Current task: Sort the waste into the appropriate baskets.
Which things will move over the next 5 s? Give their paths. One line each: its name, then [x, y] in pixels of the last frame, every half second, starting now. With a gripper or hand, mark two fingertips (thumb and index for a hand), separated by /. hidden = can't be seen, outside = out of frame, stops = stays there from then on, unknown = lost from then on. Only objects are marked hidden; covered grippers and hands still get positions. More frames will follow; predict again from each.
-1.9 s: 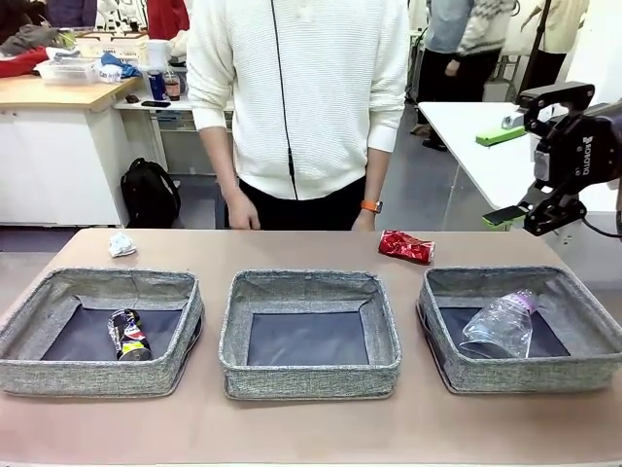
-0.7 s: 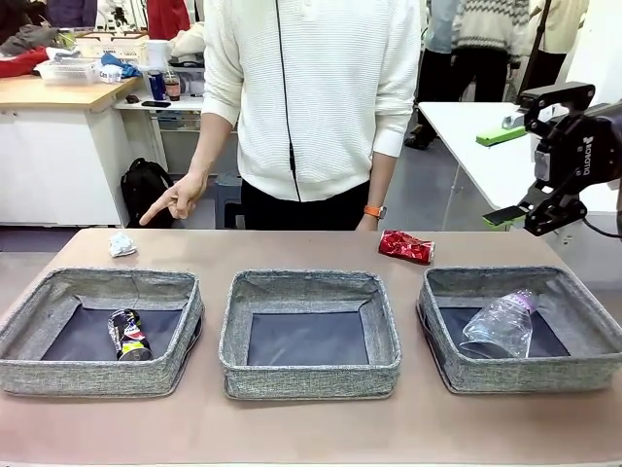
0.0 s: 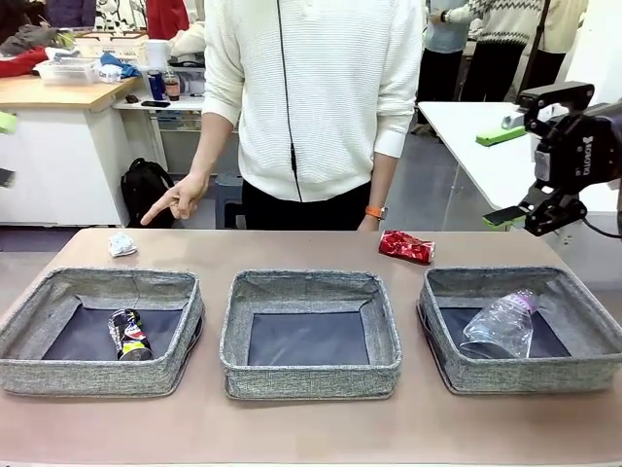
crumpled white paper: [122, 245] [122, 245] [122, 245] [122, 245] [122, 245] [123, 245] [123, 246] [123, 246] [123, 246] [123, 245] [95, 228]
hand on the left: [185, 216]/[143, 223] [185, 216]/[143, 223] [187, 216]/[145, 223] [189, 216]/[148, 223] [190, 215]/[149, 223] [191, 214]/[151, 222] [191, 215]/[151, 223] [191, 215]/[152, 225] [191, 216]/[152, 226] [189, 217]/[151, 225] [203, 223]/[175, 231]
robot's left gripper: outside/[2, 175] [78, 168]/[36, 177] [83, 167]/[40, 177] [121, 199]/[81, 204] [130, 217]/[91, 219] [129, 241]/[93, 240] [137, 245]/[103, 243] [124, 245]/[120, 245] [124, 248]/[124, 248] [124, 248]/[121, 248] [111, 227]/[108, 227]

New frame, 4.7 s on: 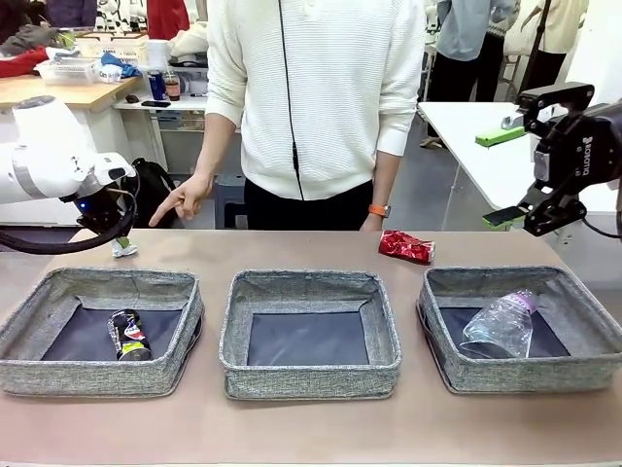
crumpled white paper: [123, 245] [75, 217] [36, 195] [57, 198] [171, 181] [243, 119] [288, 56] [293, 51] stops
hand on the left: [189, 217]/[151, 225] [212, 228]/[191, 236] [228, 236]/[219, 244] [214, 236]/[205, 244] [225, 236]/[216, 244] [251, 236]/[243, 244] [262, 235]/[254, 244] [267, 234]/[258, 243] [280, 225]/[271, 232] [295, 214]/[287, 220] [309, 209]/[297, 220]
hand on the right: [359, 240]/[364, 251] [345, 239]/[351, 249] [334, 237]/[339, 248] [331, 238]/[337, 248] [339, 238]/[345, 249] [359, 239]/[364, 250] [364, 240]/[370, 251] stops
robot's left gripper: [124, 247]/[121, 247] [84, 207]/[80, 208] [40, 197]/[35, 198] [39, 201]/[35, 202] [170, 191]/[164, 193] [252, 133]/[246, 133] [284, 67]/[278, 68] [292, 58]/[285, 59] stops

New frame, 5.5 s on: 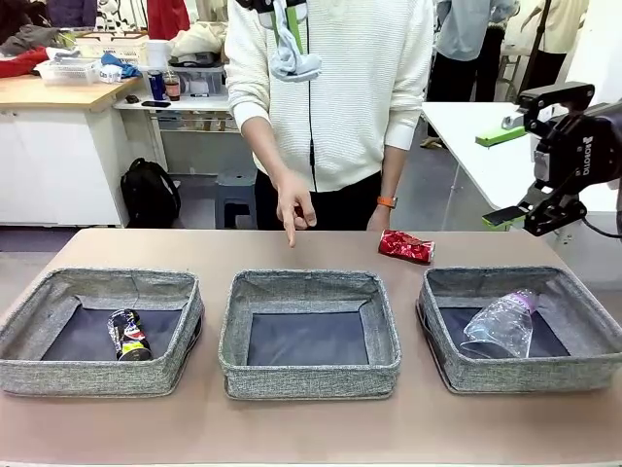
crumpled white paper: [294, 51] [295, 54] [298, 108] [299, 197] [296, 235] [293, 274] [251, 354] stops
hand on the left: [313, 224]/[293, 245] [315, 224]/[295, 245] [315, 224]/[296, 247] [315, 225]/[297, 248] [314, 228]/[295, 251] [312, 231]/[294, 254] [308, 230]/[291, 253] [292, 220]/[285, 236] [266, 213]/[266, 220] [227, 234]/[219, 243] [227, 234]/[218, 243]
hand on the right: [366, 233]/[372, 244] [362, 234]/[368, 245] [361, 236]/[367, 247] [362, 238]/[368, 248] [360, 238]/[366, 249] [358, 238]/[364, 249] [356, 238]/[362, 249] [349, 237]/[355, 248] [339, 235]/[345, 246] [330, 235]/[336, 245] [333, 236]/[338, 246]
robot's left gripper: [292, 58]/[285, 60] [292, 58]/[285, 60] [304, 94]/[298, 95] [291, 230]/[286, 230] [297, 286]/[293, 286] [317, 267]/[266, 273] [313, 264]/[273, 270] [323, 244]/[268, 256] [157, 101]/[150, 156] [46, 129]/[52, 197] [12, 153]/[27, 226]
robot's right gripper: [486, 220]/[479, 144] [486, 220]/[479, 144] [486, 220]/[479, 144] [486, 220]/[479, 144] [486, 220]/[479, 144] [486, 220]/[479, 144] [486, 220]/[479, 144] [486, 220]/[479, 144] [486, 220]/[479, 144] [487, 220]/[479, 144] [552, 103]/outside

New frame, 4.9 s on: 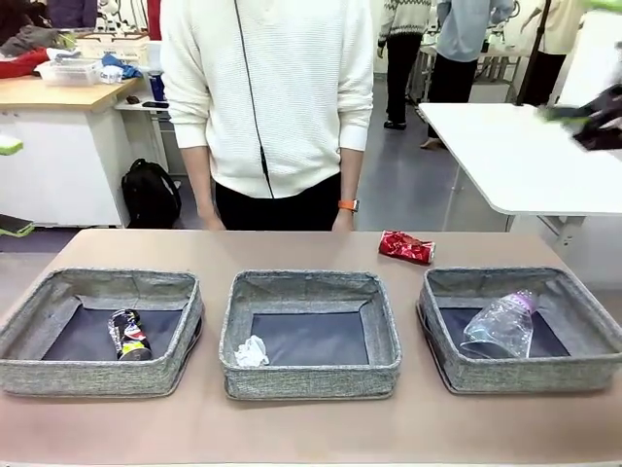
hand on the left: [225, 234]/[217, 243] [235, 234]/[226, 243] [244, 233]/[235, 243] stops
hand on the right: [331, 235]/[337, 246] [338, 237]/[344, 247] [347, 237]/[353, 248] [349, 236]/[356, 245] [350, 228]/[362, 231] [369, 190]/[397, 213] [367, 191]/[395, 218] stops
robot's left gripper: [9, 152]/[23, 225] [6, 149]/[27, 226] outside/[20, 222] [1, 146]/[20, 224] stops
robot's right gripper: [524, 127]/[558, 22] outside outside outside outside outside outside outside [532, 255]/[506, 248] [506, 216]/[477, 227] [493, 223]/[466, 241]

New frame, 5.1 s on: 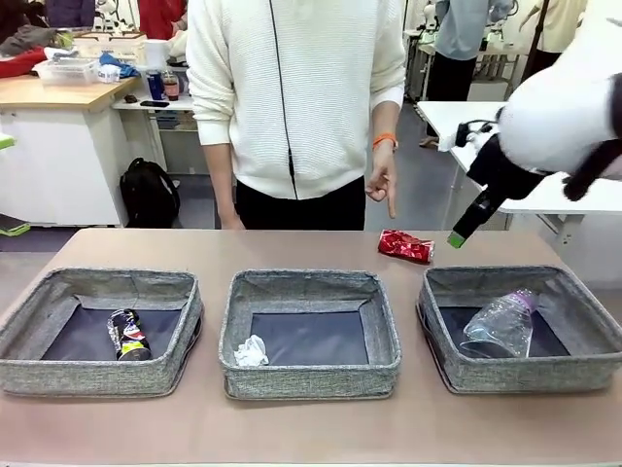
crushed red can: [406, 247] [406, 247] [406, 247] [406, 247] [406, 247] [406, 247] [406, 247] [407, 247] [409, 247] [431, 220] [446, 203]
hand on the left: [246, 233]/[236, 243] [246, 233]/[236, 243] [245, 233]/[235, 243] [245, 233]/[235, 243] [244, 233]/[235, 243] [244, 233]/[235, 243] [244, 233]/[234, 243] [243, 233]/[234, 243] [243, 233]/[233, 243] [241, 234]/[232, 243] [233, 234]/[224, 243]
hand on the right: [366, 191]/[393, 218] [367, 191]/[394, 218] [367, 191]/[392, 219] [366, 192]/[391, 220] [367, 193]/[391, 221] [367, 193]/[391, 221] [365, 193]/[391, 222] [365, 192]/[390, 221] [363, 190]/[387, 219] [354, 194]/[365, 219] [350, 224]/[361, 230]
robot's right gripper: [481, 222]/[456, 242] [451, 208]/[431, 228] [439, 213]/[421, 233] [427, 223]/[414, 239] [419, 237]/[407, 252] [410, 246]/[399, 260] [409, 247]/[399, 259] [405, 249]/[399, 256] [404, 249]/[400, 255] [425, 237]/[419, 243] [456, 195]/[443, 203]

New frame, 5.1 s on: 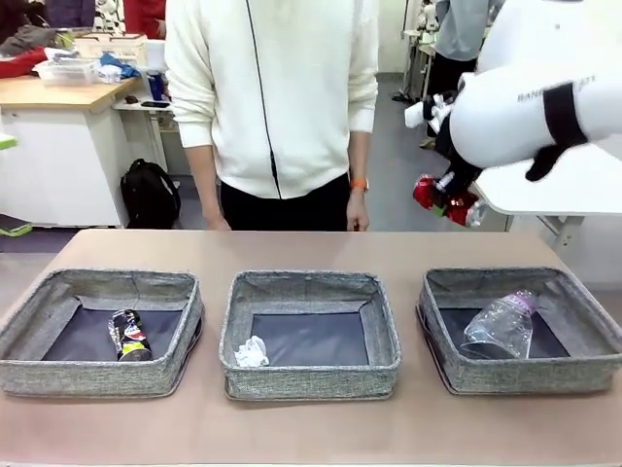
crushed red can: [448, 201] [427, 186] [384, 153] [342, 97] [330, 64] [332, 48] [332, 42] stops
hand on the left: [231, 234]/[223, 243] [227, 234]/[218, 243] [224, 234]/[216, 243] [239, 234]/[229, 243] [251, 234]/[241, 243] [253, 234]/[244, 243] [255, 234]/[245, 243] [258, 233]/[248, 242] [274, 205]/[279, 212] [224, 219]/[202, 229] [185, 231]/[141, 243]
hand on the right: [350, 231]/[362, 233] [348, 235]/[357, 242] [347, 236]/[356, 245] [352, 236]/[359, 245] [356, 237]/[362, 247] stops
robot's right gripper: [451, 200]/[438, 208] [450, 198]/[437, 206] [388, 152]/[366, 155] [345, 119]/[319, 121] [341, 55]/[314, 57] stops

